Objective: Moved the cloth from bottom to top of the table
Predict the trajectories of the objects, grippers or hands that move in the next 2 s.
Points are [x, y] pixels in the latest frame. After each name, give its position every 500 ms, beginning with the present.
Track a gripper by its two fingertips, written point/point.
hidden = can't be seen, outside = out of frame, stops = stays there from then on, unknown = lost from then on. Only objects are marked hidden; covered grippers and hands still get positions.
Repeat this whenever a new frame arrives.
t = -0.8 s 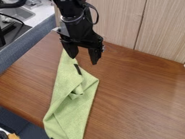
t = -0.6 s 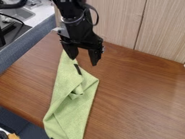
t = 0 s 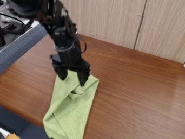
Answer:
green cloth: [71, 100] [72, 101] [84, 95] [100, 91] [112, 89]
black robot gripper: [63, 80]/[82, 86] [60, 86]/[78, 92] [74, 78]/[91, 84] [92, 73]/[109, 80] [106, 69]/[123, 76]

